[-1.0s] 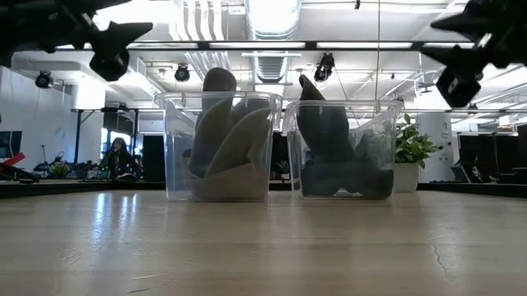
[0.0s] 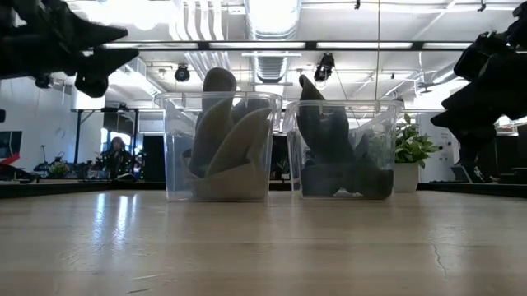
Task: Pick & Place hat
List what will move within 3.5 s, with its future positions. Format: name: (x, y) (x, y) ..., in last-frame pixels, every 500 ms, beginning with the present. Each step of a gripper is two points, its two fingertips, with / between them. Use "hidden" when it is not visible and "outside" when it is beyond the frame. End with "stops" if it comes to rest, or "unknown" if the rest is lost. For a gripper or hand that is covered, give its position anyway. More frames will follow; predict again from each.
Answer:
robot's left gripper: (139, 57)/(130, 41) (135, 82)/(125, 69) stops
robot's right gripper: (442, 107)/(433, 121) (442, 107)/(434, 121) (442, 107)/(433, 121) (429, 85)/(421, 98) (447, 45)/(431, 57) (445, 57)/(430, 67) stops

